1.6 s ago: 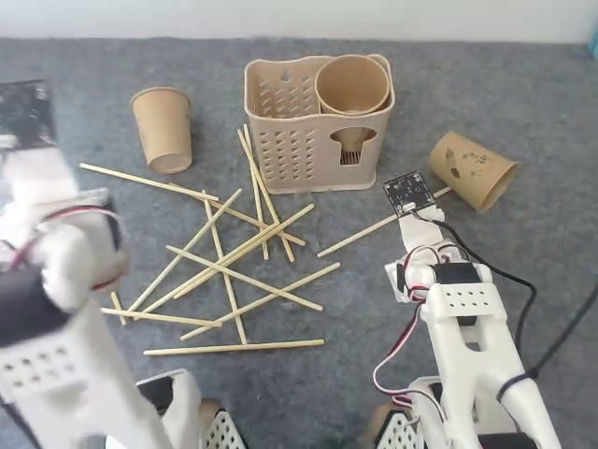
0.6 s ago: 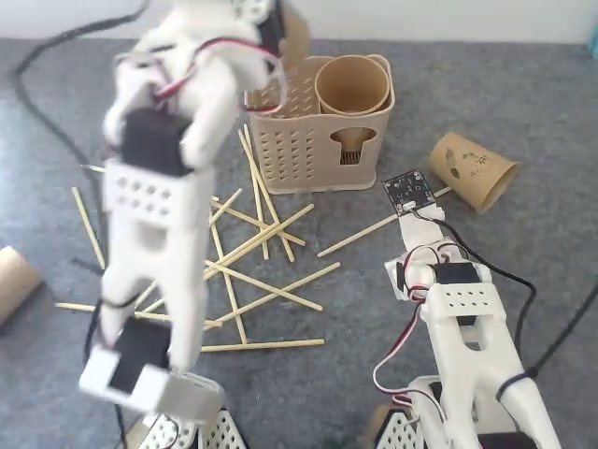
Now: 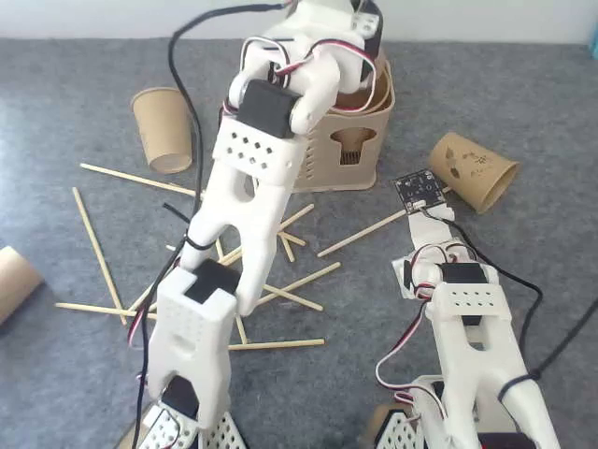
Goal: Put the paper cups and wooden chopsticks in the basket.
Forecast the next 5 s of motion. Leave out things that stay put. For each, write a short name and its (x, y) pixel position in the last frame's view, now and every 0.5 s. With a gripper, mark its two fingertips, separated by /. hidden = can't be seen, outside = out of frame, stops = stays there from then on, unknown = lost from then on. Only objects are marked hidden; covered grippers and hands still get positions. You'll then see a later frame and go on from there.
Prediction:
brown paper cup: (346, 56) (342, 65) (345, 80) (351, 94) stops
printed brown paper cup: (474, 171) (474, 171) (474, 171) (474, 171) (474, 171) (474, 171) (474, 171) (473, 170) (470, 165) (472, 159) (485, 141)
left gripper: (340, 45)/(351, 47) (338, 55)/(352, 57) (335, 63)/(378, 65) (284, 60)/(372, 49) (136, 80)/(220, 54) (52, 194)/(121, 154) (55, 254)/(110, 210) (71, 286)/(115, 241) stops
right gripper: (415, 265)/(424, 262) (415, 265)/(424, 262) (418, 264)/(428, 261) (444, 258)/(456, 258) (487, 244)/(503, 250) (516, 210)/(540, 220) (508, 194)/(536, 203) (495, 184)/(523, 192) (495, 176)/(515, 182) (498, 167)/(510, 170) (509, 144)/(521, 147)

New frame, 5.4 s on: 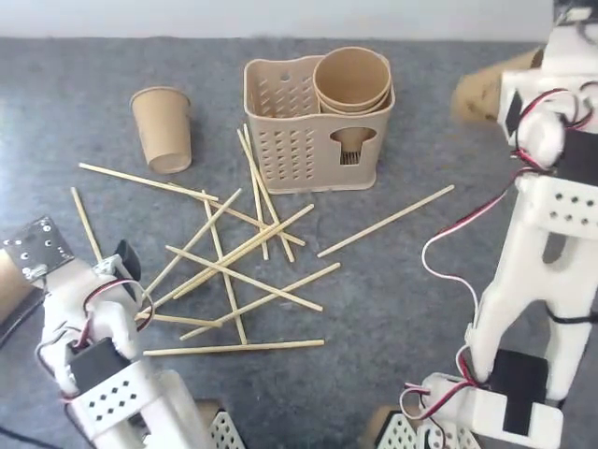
printed brown paper cup: (506, 90) (438, 76) (371, 63) (357, 70) (353, 85) stops
brown paper cup: (4, 290) (4, 290) (4, 290) (4, 290) (4, 290) (4, 290) (4, 290) (4, 290) (3, 287) (5, 276) (13, 253)
left gripper: (78, 285)/(123, 240) (79, 286)/(125, 241) (80, 286)/(126, 242) (80, 286)/(125, 242) (80, 286)/(125, 241) (54, 302)/(91, 258) (20, 321)/(49, 278) outside outside outside outside
right gripper: (533, 92)/(545, 94) (456, 76)/(468, 74) (380, 61)/(391, 55) (362, 66)/(373, 60) (358, 53)/(390, 42) (394, 107)/(425, 99) (441, 179)/(463, 177) (462, 240)/(476, 240) (456, 253)/(468, 252) stops

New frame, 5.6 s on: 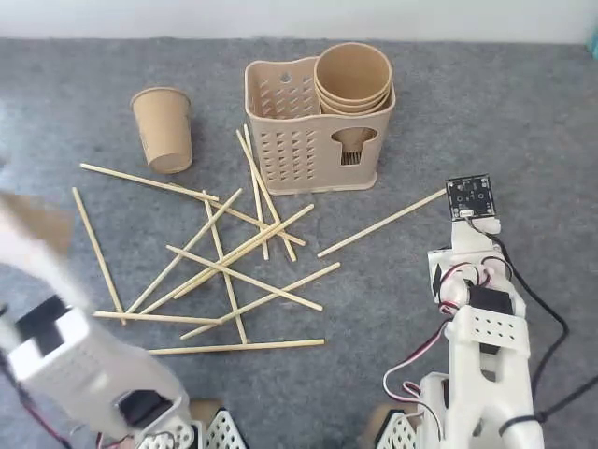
brown paper cup: (22, 224) (151, 100) (268, 37) (355, 23) (348, 43) (345, 62) (351, 81) stops
brown paper cup: (163, 129) (163, 129) (163, 129) (163, 129) (163, 129) (163, 129) (163, 129) (163, 130) (162, 133) (161, 137) (160, 147)
left gripper: outside (174, 39)/(185, 34) (246, 27)/(257, 26) (342, 16)/(353, 21) (342, 41)/(351, 48) (337, 51)/(355, 62) (284, 39)/(335, 57) (130, 45)/(179, 43) (134, 75)/(175, 73) (138, 105)/(171, 104) (136, 123)/(163, 121)

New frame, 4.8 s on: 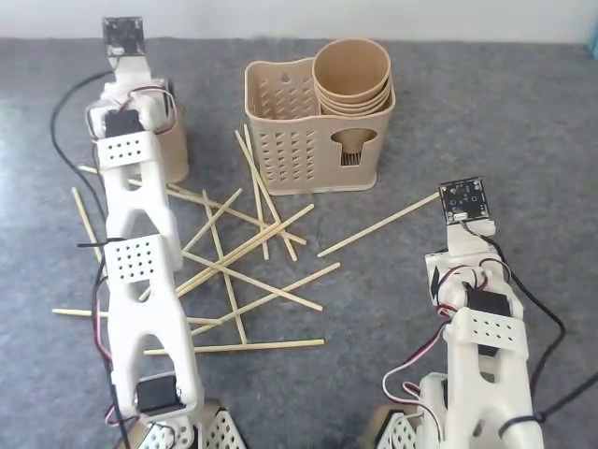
brown paper cup: (161, 139) (159, 158) (157, 172) (157, 172) (156, 174) (149, 185) (142, 192) (142, 192) (143, 196) (147, 209) (154, 230)
wooden chopstick: (148, 186) (140, 201) (134, 213) (134, 213) (133, 214) (132, 217) (128, 224) (128, 224) (127, 226) (124, 228) (123, 231)
wooden chopstick: (237, 213) (238, 216) (239, 218) (239, 218) (239, 218) (239, 218) (237, 216) (237, 216) (237, 216) (240, 219) (247, 226)
wooden chopstick: (185, 251) (185, 251) (185, 251) (185, 251) (185, 251) (185, 251) (185, 251) (185, 251) (185, 251) (186, 251) (197, 259)
wooden chopstick: (245, 278) (245, 278) (245, 278) (245, 278) (245, 278) (245, 278) (245, 278) (245, 278) (245, 278) (248, 280) (258, 287)
left gripper: (140, 123)/(168, 122) (131, 123)/(156, 120) (125, 124)/(149, 117) (135, 125)/(165, 112) (142, 129)/(177, 115) (141, 147)/(174, 150) (123, 140)/(149, 144) (112, 140)/(135, 142) (114, 151)/(134, 151) (117, 170)/(135, 170) (113, 189)/(131, 190)

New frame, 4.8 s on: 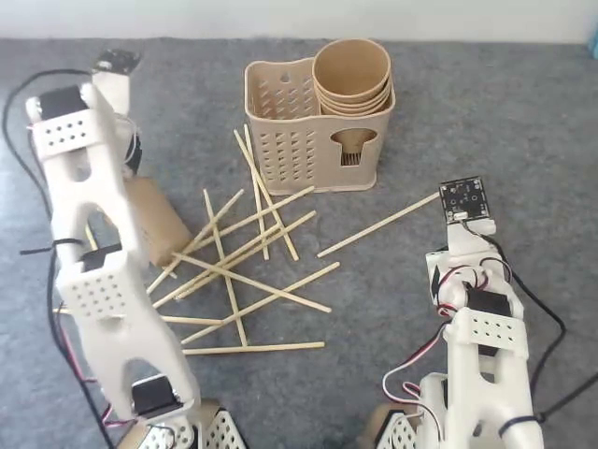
brown paper cup: (150, 221) (160, 243) (171, 262) (182, 273) (184, 281) (184, 291) (186, 290) (184, 288) (183, 283) (189, 273) (195, 263)
wooden chopstick: (244, 223) (252, 232) (256, 236) stops
wooden chopstick: (187, 251) (211, 271) (218, 289) (221, 305) (223, 312) (224, 314) (225, 314) (225, 314) (226, 313) (231, 309) (236, 304)
wooden chopstick: (246, 255) (251, 263) (260, 275) (266, 286) (268, 290) (268, 290) (269, 291) (269, 291) (270, 291) (272, 294) (275, 296)
wooden chopstick: (207, 272) (214, 274) (223, 291) (231, 309) (236, 315) (238, 317) (239, 318) (239, 318) (240, 317) (243, 312) (247, 306)
wooden chopstick: (252, 283) (266, 295) (266, 305) (265, 318) (264, 324) (264, 326) (264, 326) (264, 326) (264, 327) (264, 329) (264, 332)
wooden chopstick: (261, 303) (262, 305) (262, 306) (263, 309) (264, 312) stops
wooden chopstick: (136, 316) (139, 316) (138, 327) stops
left gripper: (112, 181)/(130, 181) (114, 200)/(132, 203) (151, 216)/(168, 218) (168, 234)/(187, 238) (164, 254)/(183, 263) (160, 277)/(178, 289) (162, 293)/(183, 305) (163, 286)/(185, 299) (165, 275)/(188, 287) (174, 268)/(195, 277) (182, 262)/(202, 268)

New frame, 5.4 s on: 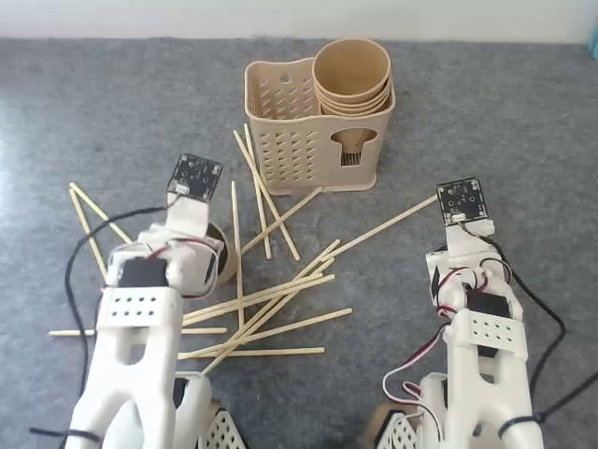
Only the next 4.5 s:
brown paper cup: (200, 254) (191, 232) (188, 209) (210, 184) (232, 193) (209, 257) (208, 256) (208, 256) (208, 238) (190, 187)
left gripper: (189, 257)/(207, 260) (179, 239)/(197, 242) (177, 220)/(193, 223) (201, 195)/(218, 198) (216, 193)/(236, 196) (174, 220)/(195, 226) (167, 229)/(192, 233) (198, 242)/(232, 246) (219, 253)/(241, 259) (204, 219)/(220, 227)
right gripper: (449, 258)/(461, 256) (449, 258)/(461, 256) (450, 258)/(461, 256) (452, 258)/(463, 257) (447, 258)/(458, 257) (442, 255)/(453, 253) (438, 257)/(449, 256) (428, 264)/(439, 261) stops

